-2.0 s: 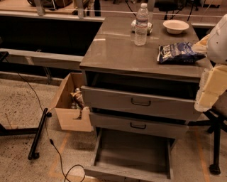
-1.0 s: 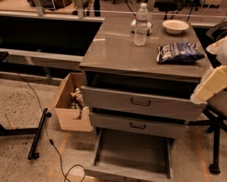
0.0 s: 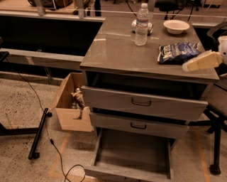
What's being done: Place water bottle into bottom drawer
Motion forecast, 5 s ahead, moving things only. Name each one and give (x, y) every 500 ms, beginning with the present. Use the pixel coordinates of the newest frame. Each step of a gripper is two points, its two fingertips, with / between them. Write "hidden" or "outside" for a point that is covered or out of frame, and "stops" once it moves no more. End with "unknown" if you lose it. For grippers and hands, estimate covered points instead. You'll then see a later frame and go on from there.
robot gripper with yellow fingers: (184, 68)/(208, 53) (176, 58)/(196, 46) (168, 48)/(185, 39) (159, 38)/(173, 31) (148, 27)/(160, 21) (137, 23)/(149, 17) (129, 22)/(142, 16) (126, 25)/(137, 18) (128, 26)/(137, 21) (131, 26)/(136, 22) (133, 26)/(136, 23)

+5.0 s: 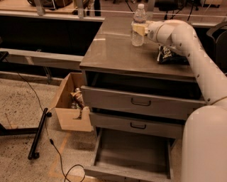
clear plastic water bottle: (139, 26) (150, 21) (153, 23) (152, 29) (150, 31) (140, 42) (128, 62) (124, 82) (120, 93) (117, 110) (123, 127)
robot gripper with yellow fingers: (133, 26)/(136, 23) (143, 21)/(148, 18) (146, 23)/(152, 20) (146, 29)/(153, 25) (143, 31)/(151, 27) (133, 43)/(140, 38) (121, 65)/(128, 58) (118, 86)/(124, 76) (115, 98)/(120, 86) (112, 115)/(117, 104) (118, 131)/(121, 119)

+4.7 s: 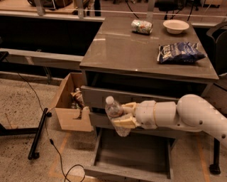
clear plastic water bottle: (117, 117) (126, 131) (129, 136) (130, 137) (132, 140) (134, 144) (136, 148) (137, 148) (135, 149) (134, 151) (134, 154)
robot gripper with yellow fingers: (113, 122)/(116, 111) (121, 136)/(123, 123) (124, 141)/(127, 127) (125, 141)/(128, 128) (127, 144)/(130, 132) (130, 149)/(132, 137) (132, 153)/(134, 141) (133, 153)/(135, 142) (132, 154)/(134, 143) (130, 155)/(133, 145) (130, 157)/(132, 147)

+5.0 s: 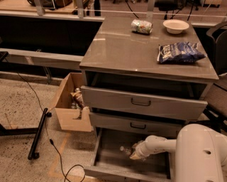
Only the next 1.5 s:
clear plastic water bottle: (134, 154) (133, 157) (131, 160) (130, 162)
robot gripper with yellow fingers: (130, 157)/(132, 147) (131, 162)/(135, 146) (132, 167)/(137, 145) (133, 170)/(139, 144)

